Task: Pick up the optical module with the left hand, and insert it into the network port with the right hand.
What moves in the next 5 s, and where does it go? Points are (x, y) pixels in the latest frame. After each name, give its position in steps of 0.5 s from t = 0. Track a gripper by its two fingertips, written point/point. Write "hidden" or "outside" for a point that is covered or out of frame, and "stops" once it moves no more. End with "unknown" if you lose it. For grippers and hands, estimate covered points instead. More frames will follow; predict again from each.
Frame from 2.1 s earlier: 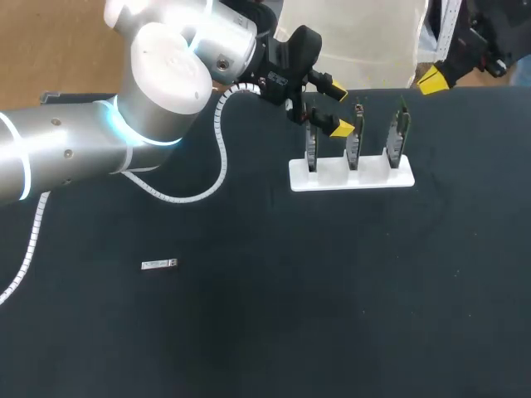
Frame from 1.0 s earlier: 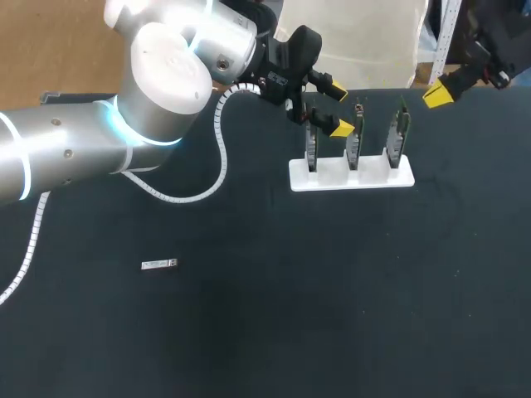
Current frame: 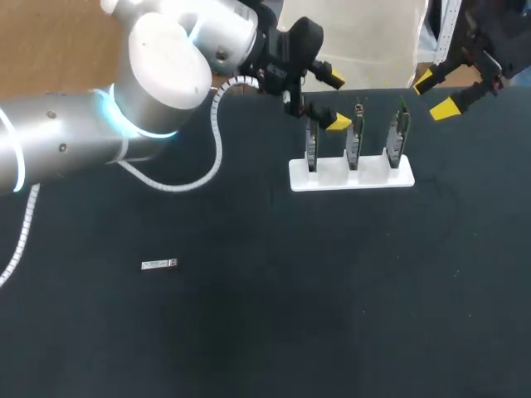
robot's left gripper: (342, 86)/(346, 122) (317, 52)/(321, 97) (246, 93)/(255, 141) (203, 158)/(212, 205) (170, 205)/(178, 250) (159, 233)/(169, 279) (150, 248)/(159, 291) (148, 249)/(151, 292) (146, 252)/(151, 292) (143, 256)/(149, 296) (142, 264)/(147, 285)

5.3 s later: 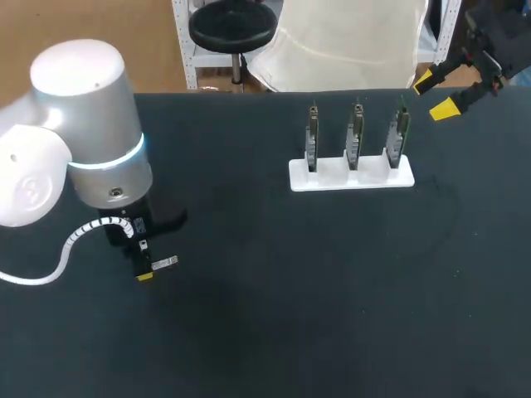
small silver optical module: (161, 264) (178, 223) (196, 181) (219, 141) (263, 106) (307, 71) (341, 59) (362, 63) (377, 66) (392, 69) (404, 71)
robot's left gripper: (144, 271)/(145, 276) (162, 243)/(163, 249) (179, 199)/(181, 205) (201, 145)/(204, 151) (239, 90)/(242, 96) (296, 70)/(298, 76) (333, 64)/(335, 70) (359, 72)/(360, 78) (376, 76)/(377, 81) (386, 80)/(388, 86) (399, 84)/(400, 88)

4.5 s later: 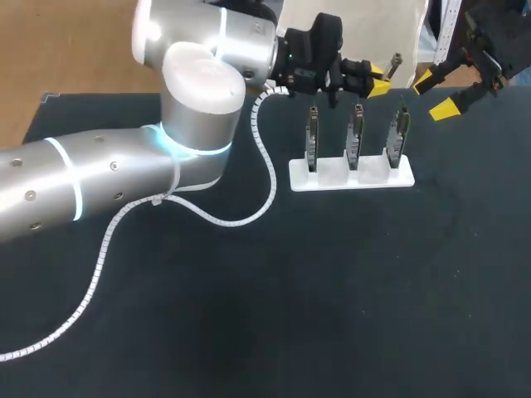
small silver optical module: (392, 69) (404, 71) (405, 73) (410, 78) (413, 80) stops
robot's left gripper: (386, 80)/(388, 86) (399, 84)/(400, 88) (402, 85)/(403, 90) (405, 92)/(407, 96) (409, 92)/(411, 97) stops
robot's right gripper: (431, 114)/(416, 91) (431, 114)/(416, 91) (431, 114)/(416, 91) (431, 114)/(416, 91) (431, 114)/(416, 91) (431, 114)/(416, 91) (431, 114)/(417, 91) (434, 90)/(422, 64) (436, 87)/(420, 59) (424, 88)/(408, 60) (423, 87)/(407, 58)

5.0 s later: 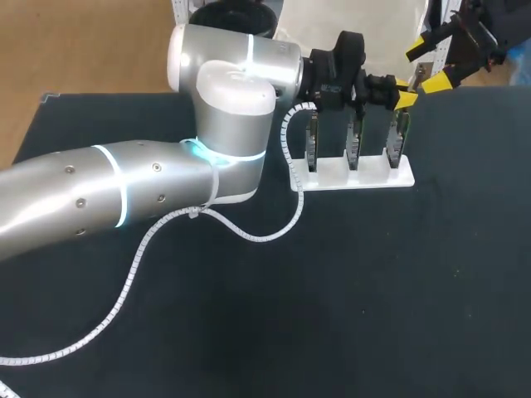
robot's left gripper: (412, 93)/(413, 97) (412, 93)/(413, 97) (411, 91)/(414, 99) (406, 75)/(415, 109) (397, 69)/(408, 104) (392, 67)/(404, 103) (389, 74)/(403, 109) (382, 87)/(395, 119) (381, 94)/(394, 124) (382, 97)/(395, 127) (384, 99)/(396, 129)
robot's right gripper: (423, 87)/(407, 58) (418, 77)/(412, 67) stops

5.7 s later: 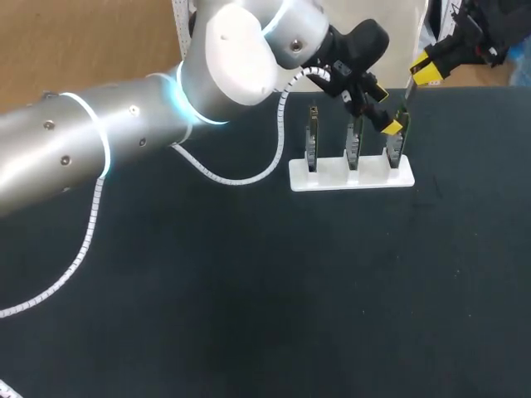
small silver optical module: (412, 85) (410, 87) (408, 89) (408, 93) (407, 95) (407, 95) (407, 97) (407, 97) (406, 98) (407, 99) (405, 102)
robot's right gripper: (414, 78)/(411, 74) (410, 79)/(408, 75) (409, 83)/(407, 79) (409, 88)/(407, 83) (408, 91)/(406, 86) (408, 89)/(406, 84) (408, 91)/(406, 86) (408, 89)/(406, 85) (407, 88)/(405, 83) (408, 90)/(405, 86) (407, 93)/(404, 86)

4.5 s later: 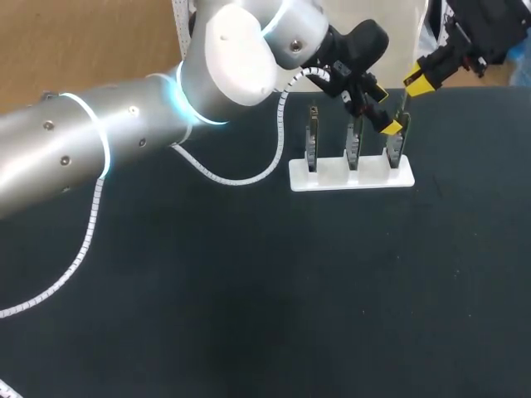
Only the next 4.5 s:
small silver optical module: (407, 99) (405, 102) (404, 105) (403, 106) (403, 106) (403, 106) (402, 109) (401, 113) (401, 116) (400, 119)
robot's right gripper: (408, 90)/(405, 86) (407, 93)/(404, 86) (419, 97)/(407, 70) (420, 91)/(408, 67) (410, 79)/(408, 75) (403, 83)/(403, 83) (402, 90)/(402, 90) (401, 96)/(401, 96) stops

